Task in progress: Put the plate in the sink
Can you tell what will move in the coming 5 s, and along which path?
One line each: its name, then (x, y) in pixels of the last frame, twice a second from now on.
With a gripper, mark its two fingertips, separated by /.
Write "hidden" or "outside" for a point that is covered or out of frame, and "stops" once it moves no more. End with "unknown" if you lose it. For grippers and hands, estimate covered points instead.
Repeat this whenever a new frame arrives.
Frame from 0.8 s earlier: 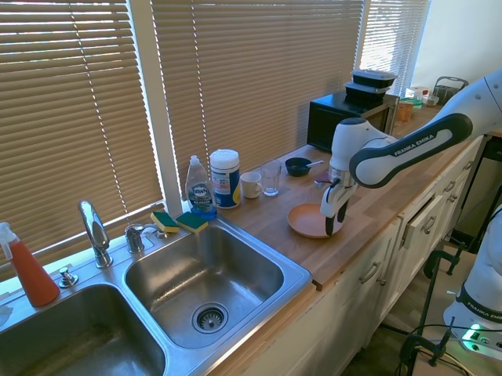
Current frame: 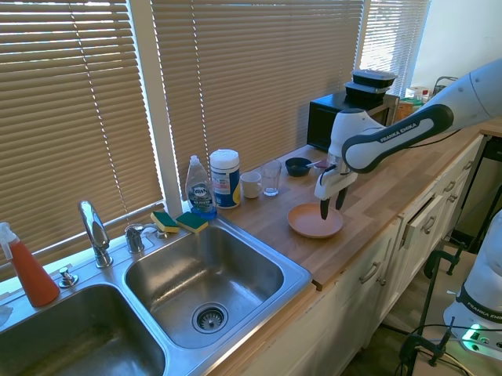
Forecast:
orange plate: (315, 220) (315, 220) (315, 220) (315, 220) (312, 220) (310, 221) (306, 221) (296, 219) (272, 216) (251, 218) (222, 257)
gripper: (337, 210)/(324, 219) (340, 206)/(325, 211) (331, 211)/(318, 214) (329, 214)/(316, 215) (325, 215)/(318, 216) (320, 216)/(317, 216) (317, 215)/(317, 215) (309, 213)/(309, 213) (286, 210)/(286, 210) (266, 207)/(266, 207) (232, 235)/(232, 235)

